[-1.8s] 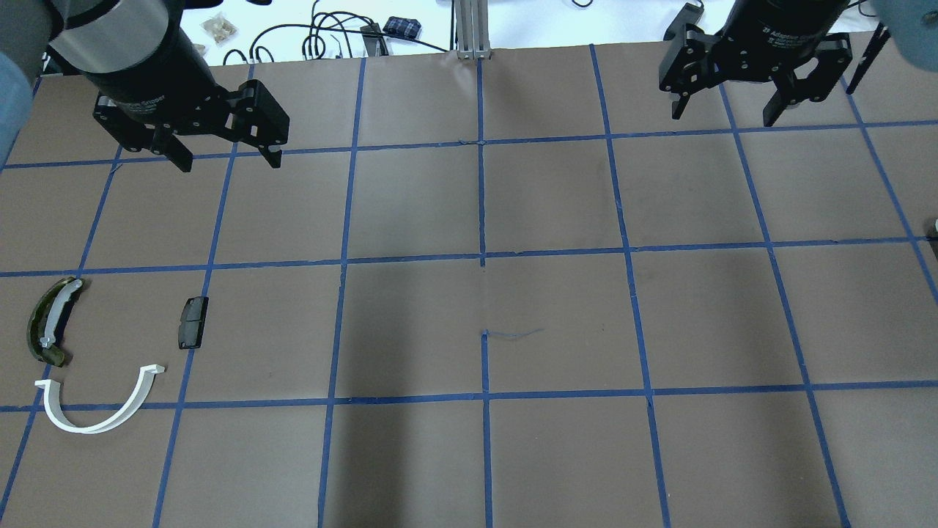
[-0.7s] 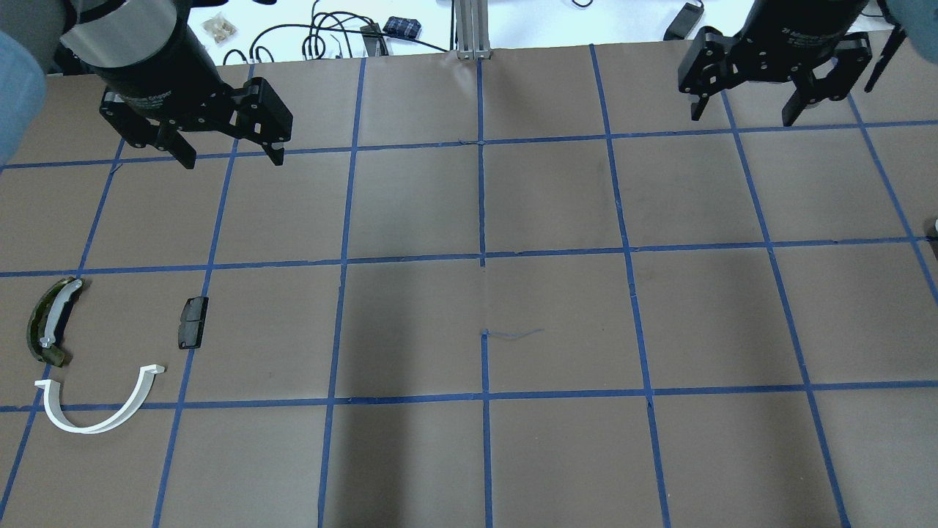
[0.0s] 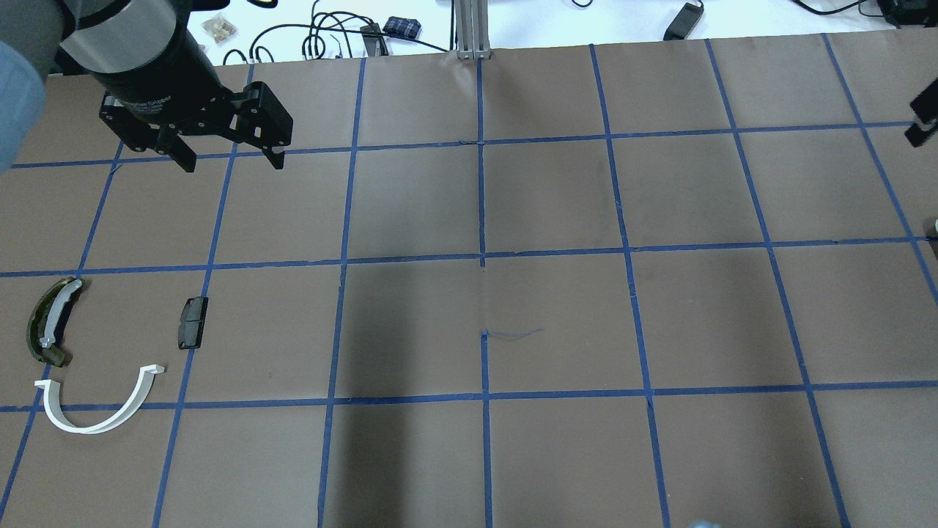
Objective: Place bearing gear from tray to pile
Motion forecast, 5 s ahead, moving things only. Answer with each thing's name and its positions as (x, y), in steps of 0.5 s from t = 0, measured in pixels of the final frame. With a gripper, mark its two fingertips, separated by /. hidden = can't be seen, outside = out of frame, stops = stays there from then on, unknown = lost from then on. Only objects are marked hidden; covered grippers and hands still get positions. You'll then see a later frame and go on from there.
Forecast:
robot's right gripper: (931, 135)/outside outside outside outside outside outside outside outside outside outside outside

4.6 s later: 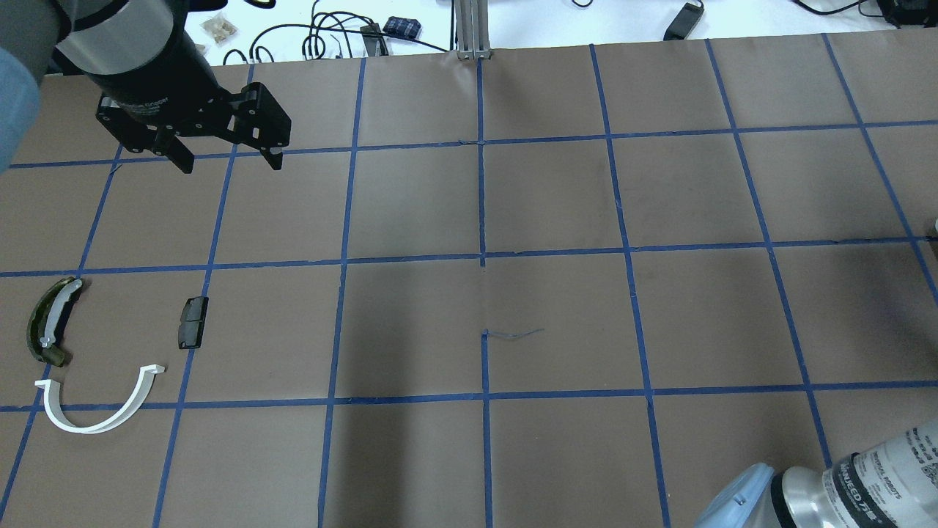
small black bearing gear: hidden hidden hidden hidden hidden (664, 145) (569, 194) (473, 243) (438, 252) (421, 250) (413, 249)
robot's left gripper: (196, 166)/(277, 163) (195, 165)/(276, 161) (195, 165)/(276, 161) (195, 164)/(276, 161) (194, 164)/(276, 160) (195, 165)/(276, 161) (194, 165)/(275, 161) (194, 165)/(275, 161) (194, 165)/(275, 162) (201, 165)/(281, 162) (265, 178)/(337, 180)
robot's right gripper: outside outside outside outside (851, 118)/(861, 105) (632, 145)/(647, 137) (483, 202)/(497, 197) (454, 230)/(468, 225) (442, 224)/(492, 205) (547, 172)/(604, 146) (748, 139)/(816, 103)

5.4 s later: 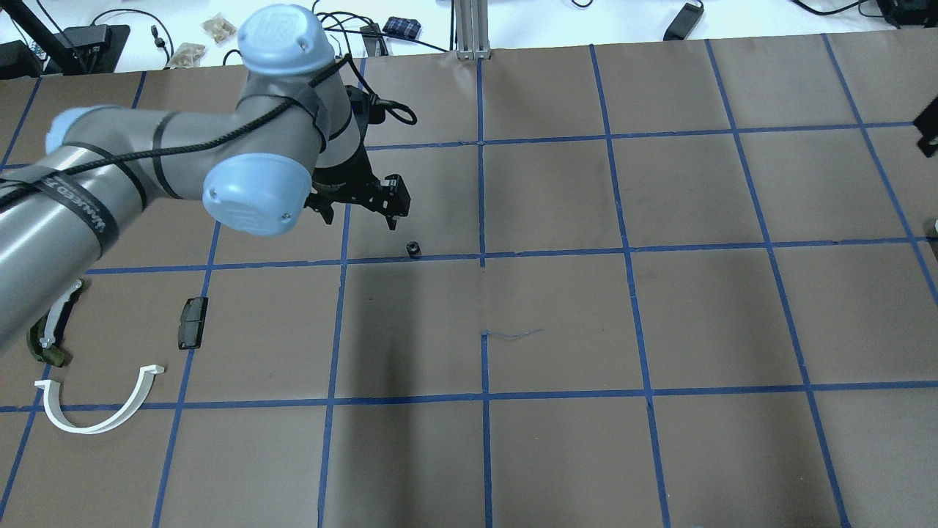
small black bearing gear: (413, 249) (413, 249) (413, 249) (413, 249) (405, 246) (333, 245) (215, 249) (130, 270) (131, 313) (138, 324) (138, 324)
small black bearing gear: hidden hidden hidden hidden hidden hidden hidden hidden hidden (898, 141) (708, 153)
robot's left gripper: (332, 217)/(390, 222) (366, 241)/(417, 244) (385, 240)/(432, 244) (390, 244)/(433, 247) (402, 245)/(415, 246) (340, 231)/(352, 231) (212, 225)/(224, 226) (113, 270)/(125, 271) (129, 318)/(141, 319) (119, 315)/(150, 318) (124, 279)/(170, 286)
robot's right gripper: (934, 141)/outside outside outside outside outside outside outside outside outside outside (713, 148)/(733, 145)

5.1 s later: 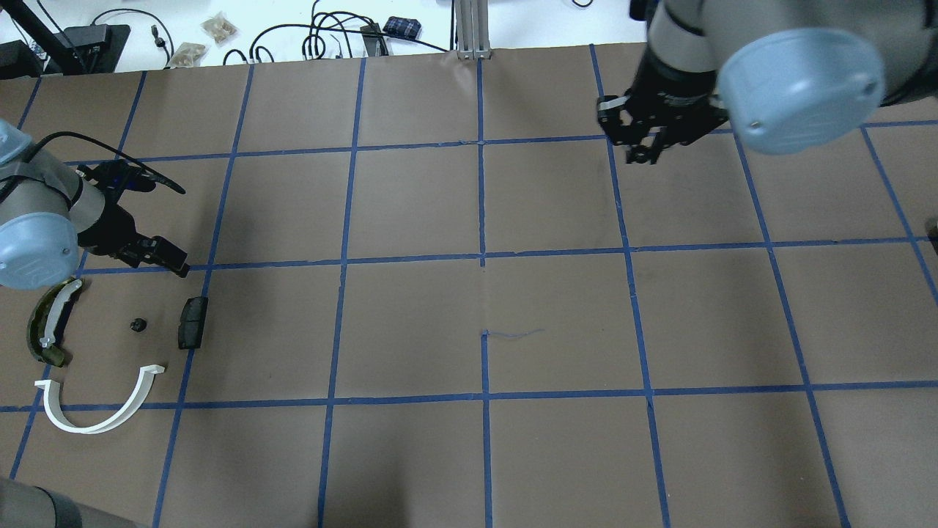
small black bearing gear: (640, 157) (499, 206) (478, 246) (482, 263) (482, 264) (482, 264) (482, 264) (482, 264) (482, 264) (481, 263) (424, 247)
robot's left gripper: (140, 265)/(184, 273) (182, 229)/(224, 239) (219, 222)/(260, 233) (232, 220)/(273, 231) (262, 224)/(305, 232) (352, 231)/(402, 230) (432, 257)/(485, 255) (455, 261)/(506, 258) (463, 257)/(499, 255) (473, 261)/(488, 261) (428, 237)/(441, 237)
robot's right gripper: (641, 158)/(661, 157) (490, 209)/(505, 210) (481, 250)/(495, 249) (477, 259)/(506, 253) (495, 196)/(553, 188) (595, 104)/(668, 107) (630, 148)/(710, 151) (627, 151)/(705, 154) (628, 131)/(706, 134) stops

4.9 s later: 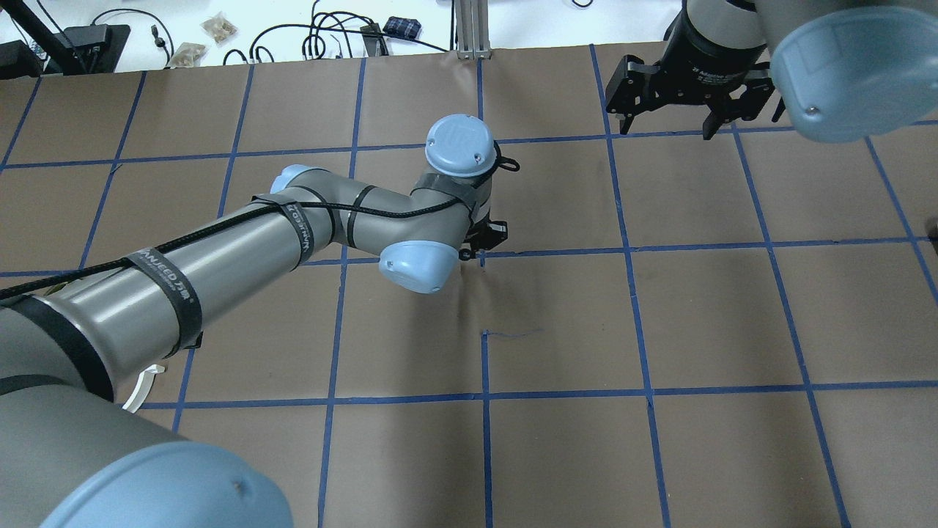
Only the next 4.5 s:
small black bearing gear: (469, 254) (300, 227) (241, 255) (195, 289) (154, 320) stops
robot's left gripper: (456, 251)/(469, 251) (300, 219)/(313, 221) (175, 255)/(187, 257) (145, 307)/(157, 309) (154, 320)/(165, 322) (151, 317)/(162, 319) (147, 313)/(160, 315) (129, 288)/(168, 295) (178, 210)/(234, 221) (247, 180)/(319, 189)

